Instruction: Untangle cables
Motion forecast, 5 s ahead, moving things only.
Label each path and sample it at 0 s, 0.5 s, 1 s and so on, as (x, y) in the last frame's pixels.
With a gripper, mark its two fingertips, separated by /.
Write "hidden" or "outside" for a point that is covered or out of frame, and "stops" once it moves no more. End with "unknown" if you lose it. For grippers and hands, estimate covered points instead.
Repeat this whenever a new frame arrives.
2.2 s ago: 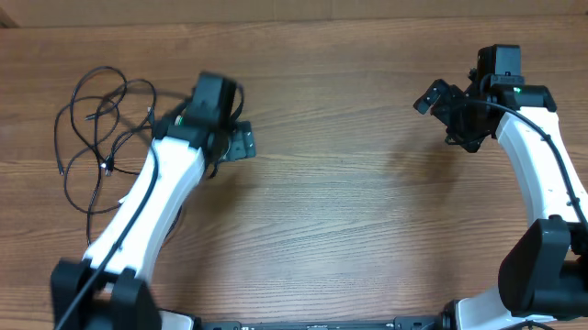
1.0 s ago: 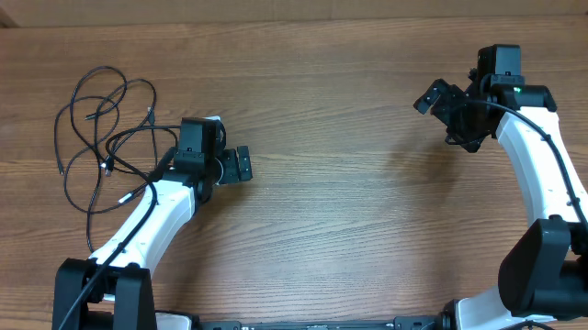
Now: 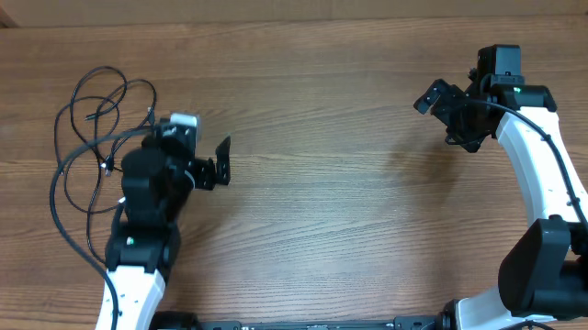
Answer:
robot's left gripper: (178, 131)/(226, 139) (178, 171)/(224, 176) (183, 201)/(226, 203) (172, 191)/(219, 196) stops
robot's right gripper: (417, 107)/(450, 133) (417, 107)/(450, 133) (417, 107)/(450, 133) (417, 107)/(450, 133) (417, 107)/(450, 133) (417, 107)/(450, 133) (422, 100)/(456, 127) (474, 90)/(514, 114) (470, 127)/(511, 151) (442, 194)/(479, 212) (432, 200)/(466, 211)

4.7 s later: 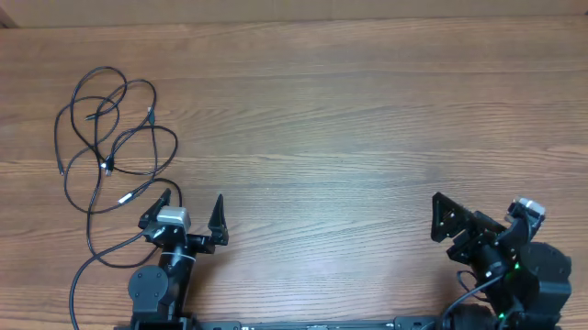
robot's right gripper: (437, 198)/(473, 213) (438, 185)/(474, 189) (435, 179)/(471, 177) (429, 183)/(462, 185) (426, 184)/(465, 183) (422, 187)/(471, 180) stops

